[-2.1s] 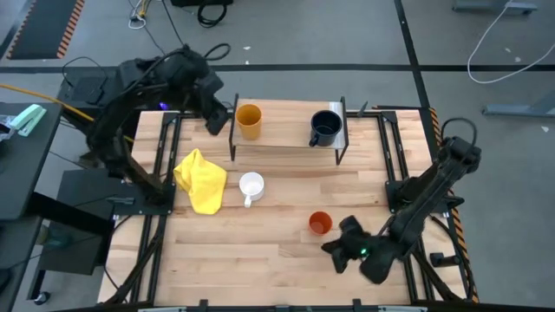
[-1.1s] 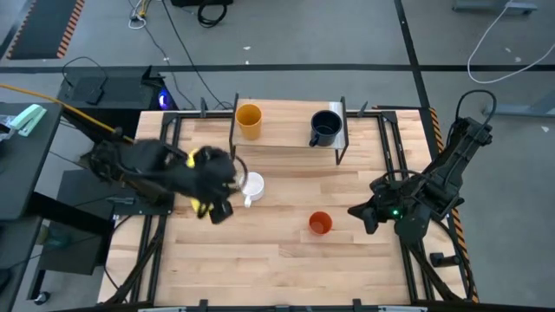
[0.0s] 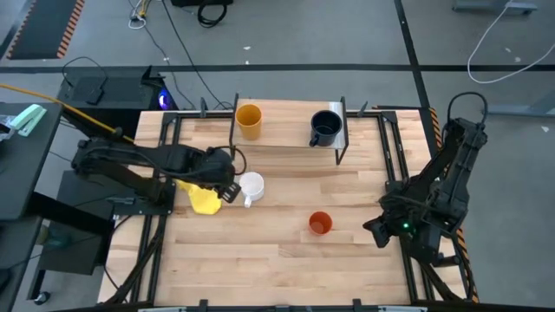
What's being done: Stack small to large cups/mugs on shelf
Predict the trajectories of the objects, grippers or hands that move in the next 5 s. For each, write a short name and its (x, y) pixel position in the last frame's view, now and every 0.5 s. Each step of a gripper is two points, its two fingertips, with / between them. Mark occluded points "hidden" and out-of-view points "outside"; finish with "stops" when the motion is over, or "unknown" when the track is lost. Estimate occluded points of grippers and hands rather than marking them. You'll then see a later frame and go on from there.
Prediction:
white mug: (251, 188) (251, 188) (251, 188) (251, 188) (252, 188) (252, 188) (253, 188) (254, 187) (260, 182) (270, 168) (280, 150)
robot's left gripper: (226, 181)/(229, 183) (233, 195)/(234, 196) (239, 196)/(241, 197) (238, 199)/(241, 200) (240, 199)/(243, 200) (245, 202)/(248, 203) (251, 203)/(254, 204) (256, 202)/(258, 202) (258, 200)/(259, 200) (269, 186)/(269, 186) (286, 162)/(286, 162)
robot's right gripper: (364, 226)/(365, 224) (373, 227)/(377, 224) (374, 229)/(378, 226) (373, 228)/(377, 226) stops

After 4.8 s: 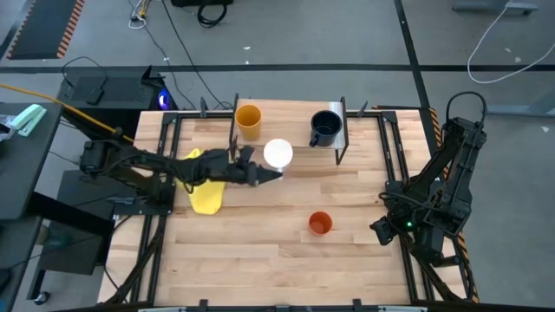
white mug: (278, 156) (283, 141) (287, 128) stops
robot's left gripper: (282, 174)/(282, 174) (291, 152)/(291, 152) (294, 142)/(294, 142) (296, 142)/(296, 142) (294, 144)/(294, 144) (298, 143)/(298, 143) stops

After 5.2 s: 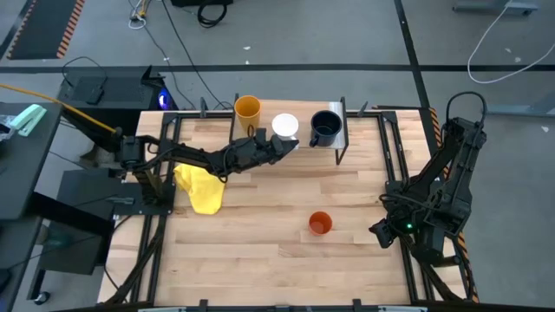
robot's left gripper: (297, 144)/(299, 141) (295, 140)/(297, 137) (296, 141)/(297, 138) (295, 141)/(297, 138) (285, 140)/(288, 138) (284, 158)/(289, 157) (269, 177)/(273, 179) (256, 211)/(259, 216) (251, 214)/(254, 219) stops
robot's right gripper: (370, 229)/(374, 227) (370, 229)/(374, 227) (370, 229)/(374, 227) (370, 229)/(374, 227) (370, 229)/(374, 226) (370, 229)/(374, 227) (367, 219)/(371, 216) (353, 197)/(356, 195) (351, 182)/(356, 179) (350, 200)/(354, 196) (331, 218)/(335, 214)

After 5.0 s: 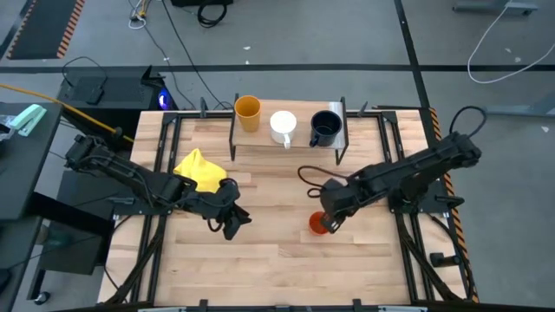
small red-orange cup: (320, 224) (320, 224) (320, 224) (320, 224) (320, 223) (321, 217) (330, 192) (328, 142) (338, 100) (337, 90) (333, 81)
robot's left gripper: (249, 215)/(252, 220) (249, 215)/(251, 220) (249, 215)/(251, 220) (249, 215)/(251, 220) (249, 216)/(251, 220) (249, 215)/(251, 220) (250, 213)/(251, 217) (250, 213)/(252, 217) (250, 213)/(252, 216) (251, 209)/(253, 212) (241, 200)/(243, 203)
robot's right gripper: (331, 218)/(335, 214) (329, 218)/(333, 215) (327, 216)/(331, 212) (326, 218)/(330, 215) (327, 216)/(328, 215) (328, 213)/(328, 212) (343, 184)/(343, 184) (339, 131)/(339, 131) (354, 95)/(355, 95) (349, 84)/(349, 84) (343, 74)/(343, 74)

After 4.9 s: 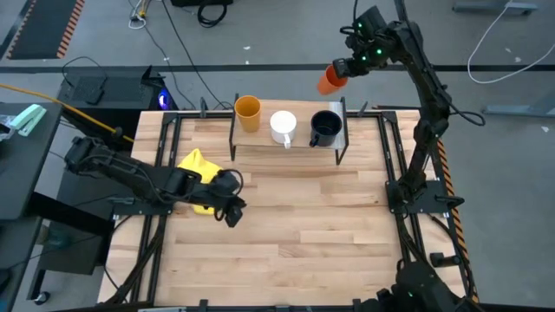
small red-orange cup: (333, 80) (332, 87) (331, 92) (330, 98) (333, 103) stops
robot's left gripper: (245, 203)/(247, 206) (240, 193)/(242, 196) (241, 188)/(243, 190) (241, 189)/(243, 191) (241, 189)/(243, 191) (241, 189)/(243, 191) (243, 189)/(244, 190) (244, 189)/(245, 190) (244, 188)/(245, 190) (244, 188)/(246, 189) (249, 186)/(250, 187)
robot's right gripper: (344, 76)/(344, 76) (343, 77)/(343, 77) (342, 85)/(343, 84) (339, 91)/(340, 91) (342, 97)/(342, 97) (343, 97)/(343, 97) (341, 98)/(344, 97) (341, 97)/(345, 97) (356, 83)/(359, 82) (409, 87)/(411, 85) (397, 99)/(398, 98)

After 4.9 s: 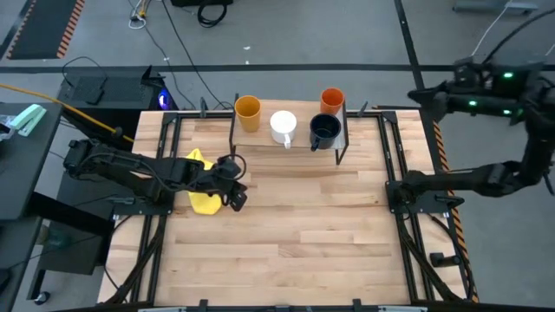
robot's left gripper: (246, 188)/(247, 189) (258, 178)/(258, 180) (237, 152)/(238, 154) (201, 139)/(202, 140) (199, 145)/(199, 146) (196, 150)/(196, 151) (203, 159)/(202, 160) (206, 162)/(206, 164) (217, 172)/(217, 174) stops
robot's right gripper: (405, 95)/(407, 94) (390, 119)/(390, 117) (379, 131)/(377, 130) (377, 141)/(374, 140) (387, 143)/(383, 140) (403, 147)/(398, 144) (390, 153)/(386, 151) (377, 160)/(373, 157) (352, 172)/(350, 169) (347, 176)/(346, 174) (347, 176)/(346, 174)

